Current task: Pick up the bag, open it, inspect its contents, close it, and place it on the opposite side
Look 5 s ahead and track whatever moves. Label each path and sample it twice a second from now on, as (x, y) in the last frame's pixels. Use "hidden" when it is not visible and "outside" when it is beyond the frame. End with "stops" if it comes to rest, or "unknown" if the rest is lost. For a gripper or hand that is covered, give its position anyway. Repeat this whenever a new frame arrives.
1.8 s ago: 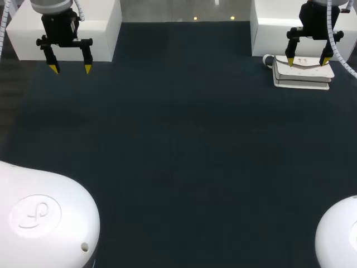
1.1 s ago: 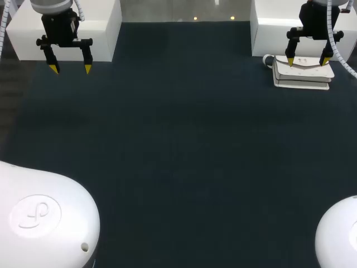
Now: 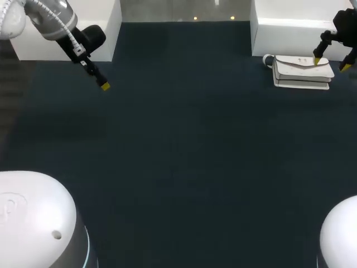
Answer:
small white handbag: (302, 72) (302, 72) (302, 72) (302, 72) (302, 72) (302, 72) (302, 72) (300, 73) (295, 75) (290, 77) (285, 78)
robot's left gripper: (99, 78) (106, 80) (116, 81) (124, 79) stops
robot's right gripper: (330, 65) (333, 63) (334, 64) (335, 62) (340, 64) (339, 68) (333, 68) (331, 69) (328, 71) (316, 74) (316, 73)

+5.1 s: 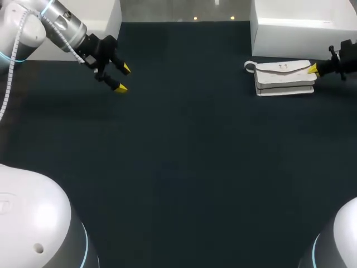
small white handbag: (284, 78) (264, 84) (251, 89) (243, 92) (230, 94) (204, 95) (191, 99) (186, 97) (183, 97) stops
robot's right gripper: (312, 73) (290, 76) (274, 79) (264, 87) (259, 87) (232, 91) (218, 96) (214, 93) (210, 94) (222, 79) (223, 63)

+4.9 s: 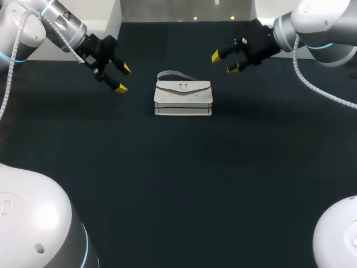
robot's left gripper: (125, 79) (125, 79) (128, 74) (136, 66) (139, 67) (146, 67) (147, 67) (152, 68) (156, 69) (157, 71) (159, 72)
robot's right gripper: (224, 64) (221, 64) (218, 60) (210, 68) (211, 75) (202, 82) (205, 91) (206, 95) (205, 97) (202, 97) (201, 99)

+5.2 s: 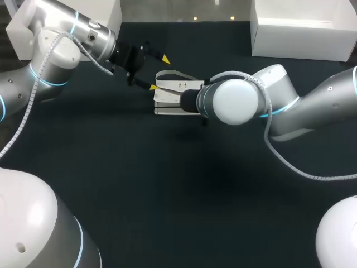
robot's left gripper: (161, 73) (161, 80) (165, 87) (168, 87) (168, 86) (169, 87) (171, 86) (172, 79) (167, 69) (169, 73) (172, 74)

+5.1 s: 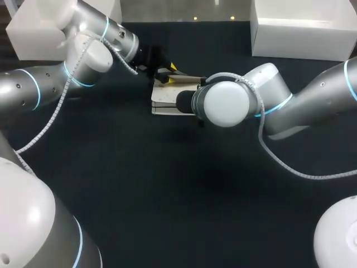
small white handbag: (180, 94) (180, 93) (180, 91) (178, 88) (175, 83) (173, 81) (172, 81) (172, 80) (171, 78) stops
robot's left gripper: (172, 74) (173, 73) (173, 73) (172, 66) (168, 57) (165, 56) (165, 55) (163, 52) (163, 51) (162, 49) (161, 47)
robot's right gripper: (198, 101) (198, 101) (198, 101) (197, 93) (199, 82) (196, 74) (195, 69) (191, 62) (190, 65) (188, 70) (187, 75)

